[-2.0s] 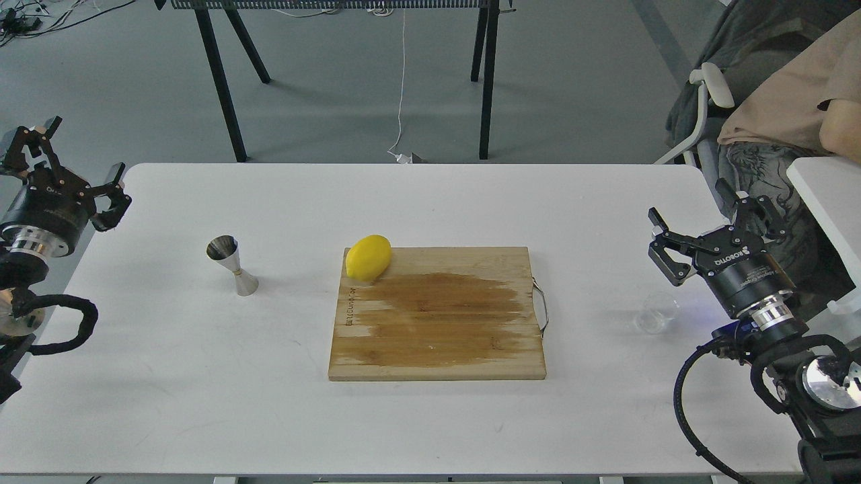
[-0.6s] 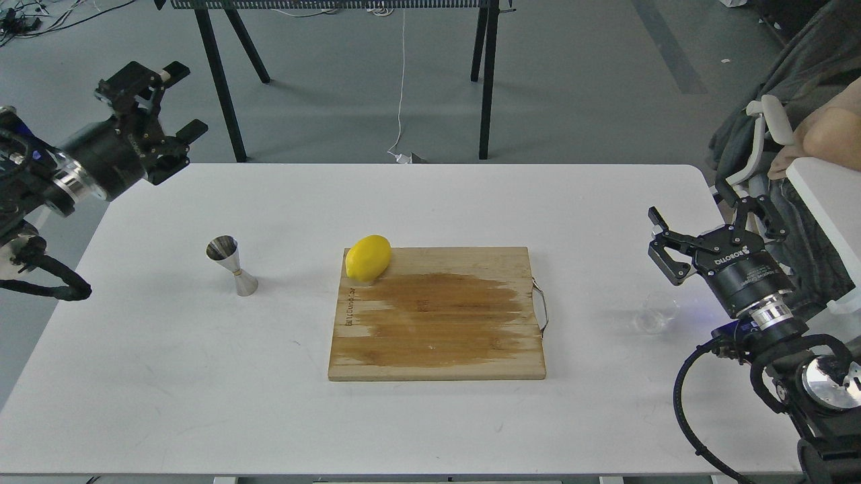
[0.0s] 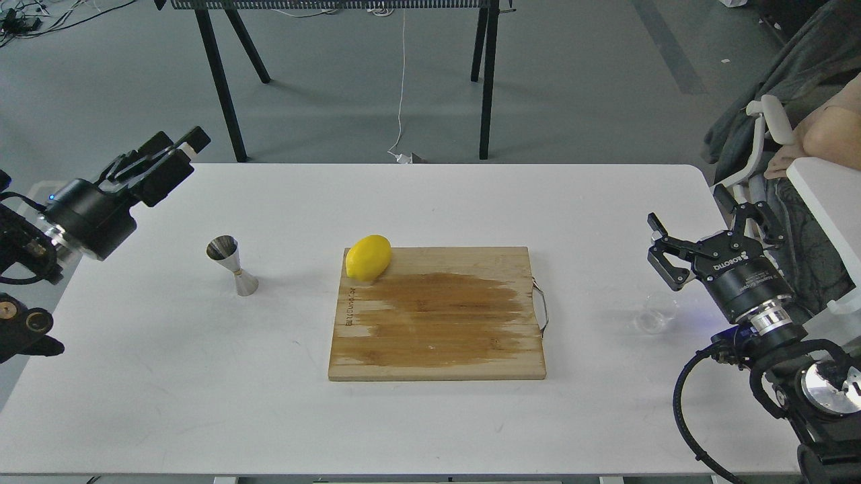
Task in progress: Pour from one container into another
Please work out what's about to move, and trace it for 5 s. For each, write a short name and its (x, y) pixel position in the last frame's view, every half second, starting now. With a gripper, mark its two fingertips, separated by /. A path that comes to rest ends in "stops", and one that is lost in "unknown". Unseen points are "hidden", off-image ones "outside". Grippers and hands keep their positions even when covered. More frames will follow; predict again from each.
steel jigger: (233, 266) (233, 266) (233, 266) (233, 266) (233, 266) (233, 266) (233, 266) (233, 265) (235, 243) (342, 145) (415, 227)
robot's left gripper: (208, 136)/(174, 139) (221, 248)/(181, 238) (243, 297)/(202, 289) (246, 290)/(205, 285) (261, 281)/(219, 277) (264, 274)/(222, 271) (268, 263)/(231, 262) (252, 262)/(244, 262) (253, 240)/(248, 240) (367, 140)/(362, 140) (488, 238)/(483, 235)

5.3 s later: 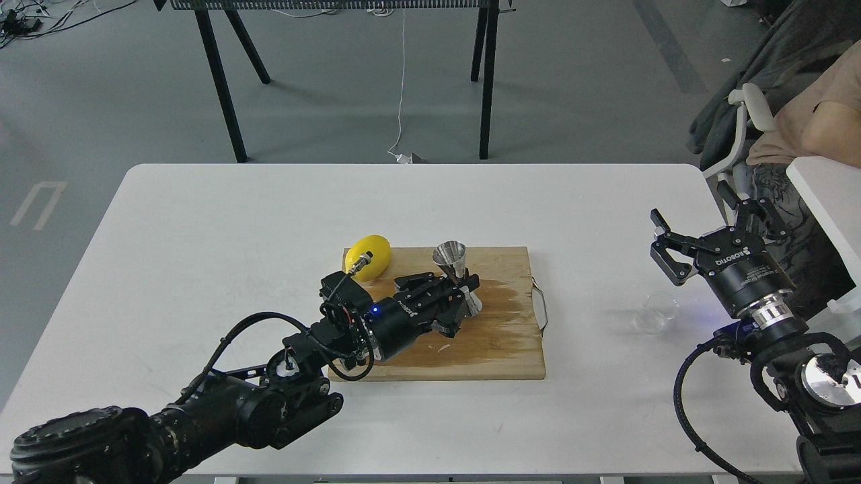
steel jigger: (457, 278) (441, 287) (432, 295) (436, 301) stops
robot's left gripper: (478, 280)/(473, 277) (450, 292)/(445, 289) (454, 299)/(434, 286) (466, 312)/(435, 292) (465, 318)/(428, 295) (456, 326)/(419, 303) (390, 317)/(354, 299) (221, 206)/(223, 249) (109, 140)/(160, 192) (114, 155)/(164, 206) (112, 163)/(160, 214)
robot's right gripper: (721, 184)/(659, 209) (720, 183)/(658, 209) (721, 185)/(659, 210) (721, 185)/(659, 210) (721, 185)/(660, 210) (721, 186)/(659, 211) (719, 185)/(657, 210) (707, 178)/(646, 211) (747, 300)/(689, 318) (721, 329)/(668, 339) (697, 319)/(647, 328)

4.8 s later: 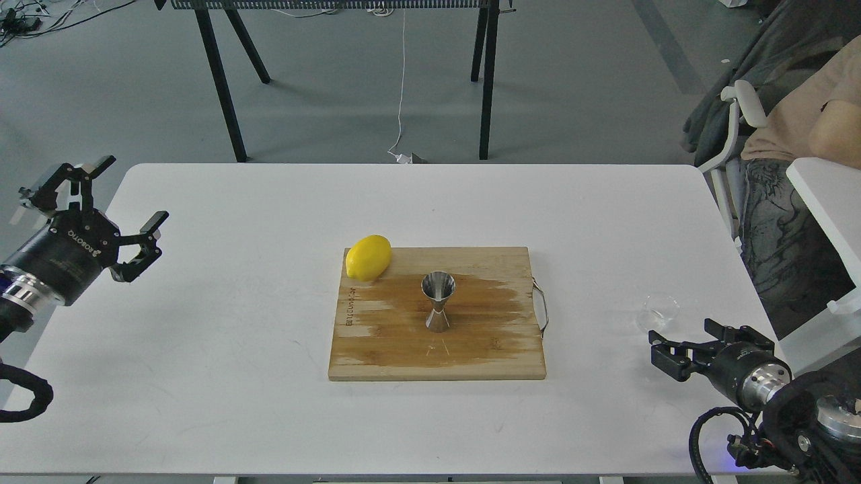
small clear glass cup: (657, 315) (657, 315) (656, 314) (654, 310) (632, 273) (575, 188) (479, 215) (453, 241) (443, 248) stops
robot's left gripper: (112, 162)/(160, 212) (112, 168)/(160, 218) (103, 175)/(151, 224) (102, 178)/(149, 227) (101, 178)/(148, 227) (109, 181)/(156, 229) (110, 185)/(156, 234) (110, 188)/(156, 236) stops
robot's right gripper: (706, 323)/(655, 333) (684, 307)/(637, 316) (672, 308)/(633, 316) (661, 307)/(636, 312) (656, 296)/(638, 300) (576, 170)/(560, 185) (467, 197)/(463, 217) (445, 226)/(446, 243) (435, 231)/(440, 246) (433, 236)/(439, 250) (427, 238)/(434, 251)

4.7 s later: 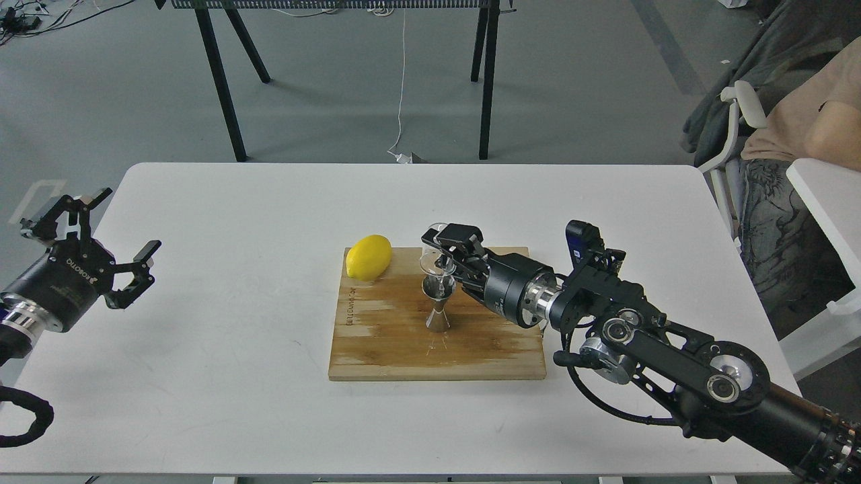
small clear glass cup: (439, 250) (437, 250) (435, 250) (438, 249) (441, 249) (441, 249) (439, 244) (467, 219) (603, 235) (661, 278) (657, 308)
robot's right gripper: (429, 238)/(435, 252) (428, 236)/(436, 249) (424, 240)/(433, 252) (428, 239)/(437, 251) (431, 237)/(441, 247) (429, 238)/(440, 247) (426, 243)/(437, 251) (443, 180)/(443, 199) (638, 170)/(618, 177) (670, 274)/(652, 274) (666, 304)/(646, 304)

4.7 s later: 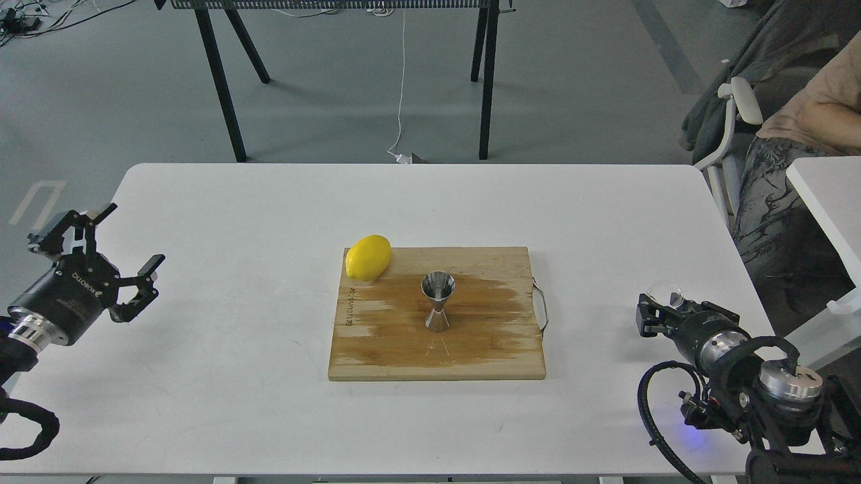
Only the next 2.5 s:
robot's right gripper: (669, 296)/(652, 296) (666, 305)/(639, 306) (676, 307)/(632, 308) (684, 303)/(633, 305) (716, 215)/(657, 233) (724, 179)/(660, 208)

